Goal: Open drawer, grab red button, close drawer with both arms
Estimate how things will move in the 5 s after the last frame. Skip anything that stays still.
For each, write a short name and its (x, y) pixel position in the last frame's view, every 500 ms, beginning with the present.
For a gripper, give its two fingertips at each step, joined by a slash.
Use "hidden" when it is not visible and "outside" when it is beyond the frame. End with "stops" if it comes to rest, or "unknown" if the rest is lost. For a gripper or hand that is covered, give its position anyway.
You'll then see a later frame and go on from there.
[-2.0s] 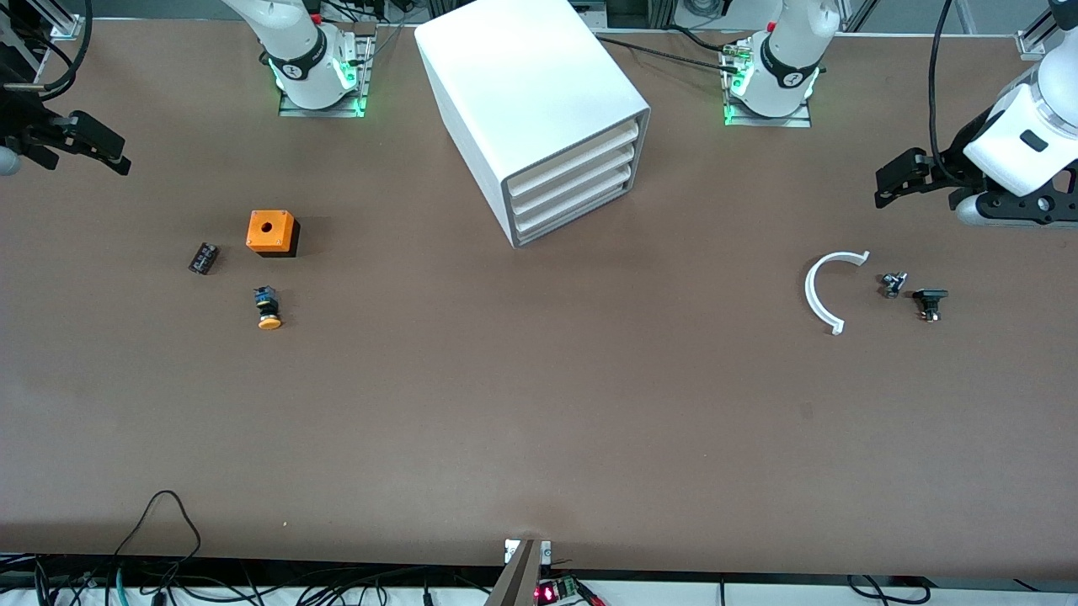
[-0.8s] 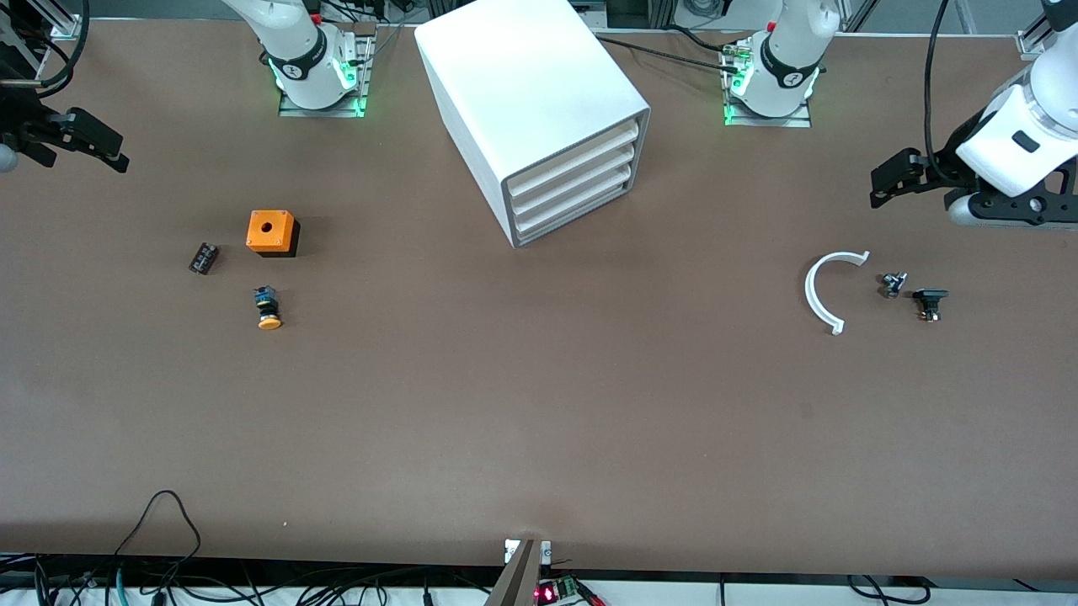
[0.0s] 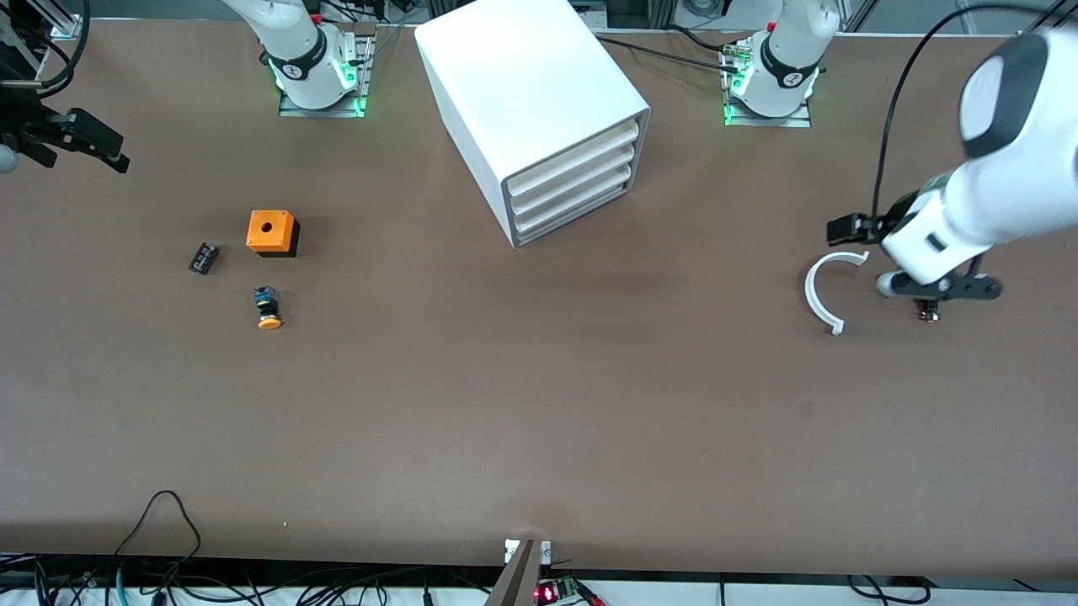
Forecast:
white drawer: (552, 138) (552, 138) (552, 138) (552, 138) (555, 143) (562, 158) (583, 195) (598, 221) stops
red push button: hidden hidden hidden hidden hidden (566, 175) (584, 207) (600, 232) stops
robot's left gripper: (830, 240)/(889, 243) (725, 242)/(764, 242) (660, 199)/(683, 206) (623, 162)/(643, 172) (599, 155)/(617, 164) (603, 168)/(610, 171) (648, 236)/(652, 238) (654, 256)/(668, 260) (704, 300)/(734, 310) (820, 274)/(864, 294) (918, 205)/(987, 216)
robot's right gripper: (55, 161)/(122, 167) (54, 163)/(122, 169) (88, 179)/(150, 184) (122, 200)/(178, 203) (152, 221)/(210, 219) (192, 233)/(249, 227) (235, 240)/(290, 227) (379, 233)/(430, 204) (462, 238)/(505, 201) (561, 240)/(591, 195) (584, 228)/(606, 182)

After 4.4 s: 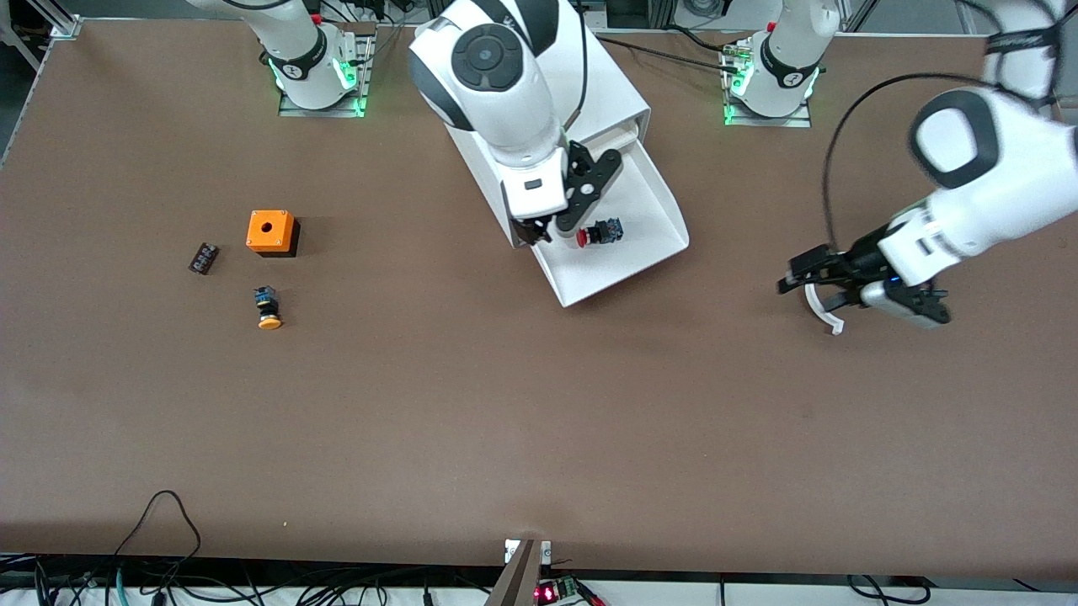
red push button: (600, 232) (600, 232) (600, 232) (600, 232) (600, 232) (600, 232) (600, 230) (600, 229) (602, 230) (542, 281) (463, 316)
robot's left gripper: (782, 290)/(823, 307) (914, 214)/(979, 229) (927, 196)/(997, 194) (928, 197)/(997, 193) (928, 197)/(997, 194) (928, 197)/(997, 194) (928, 198)/(997, 194) (928, 198)/(997, 194) (927, 199)/(996, 195) (919, 224)/(985, 217) (793, 297)/(843, 279)
robot's right gripper: (545, 240)/(579, 196) (583, 226)/(607, 180) (598, 239)/(615, 195) (592, 252)/(601, 208) (590, 256)/(596, 213) (596, 250)/(599, 209) (595, 248)/(596, 217) (596, 242)/(597, 223) (601, 245)/(604, 226) (560, 283)/(570, 264) (458, 335)/(478, 320)

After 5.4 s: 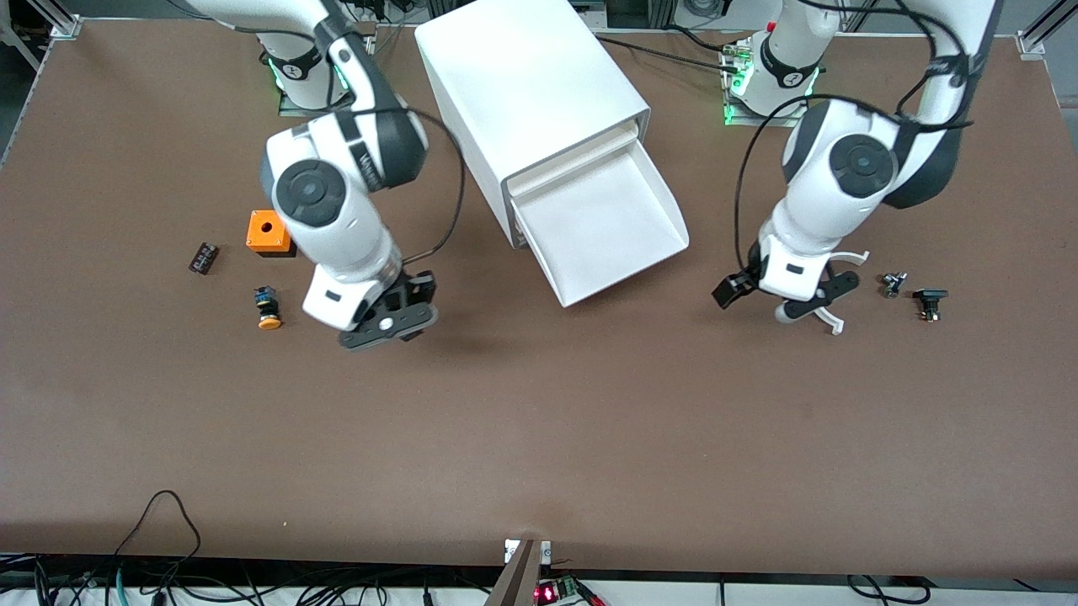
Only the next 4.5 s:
white drawer: (598, 221) (589, 203) (580, 186) (564, 157) (552, 138) stops
red push button: (403, 308) (370, 304) (338, 300) (325, 298) stops
robot's left gripper: (719, 304)/(761, 283) (662, 303)/(698, 280) (619, 265)/(656, 245) (592, 222)/(632, 207) (578, 204)/(619, 191) (591, 218)/(633, 204) (673, 250)/(719, 229) (809, 224)/(872, 216) (895, 198)/(965, 201) (904, 191)/(975, 198)
robot's right gripper: (386, 322)/(409, 315) (318, 314)/(340, 312) (327, 307)/(346, 305) (309, 303)/(337, 301) (287, 298)/(334, 297) (243, 278)/(300, 278) (161, 246)/(225, 251) (57, 224)/(128, 229) (50, 226)/(117, 232) (56, 197)/(121, 203)

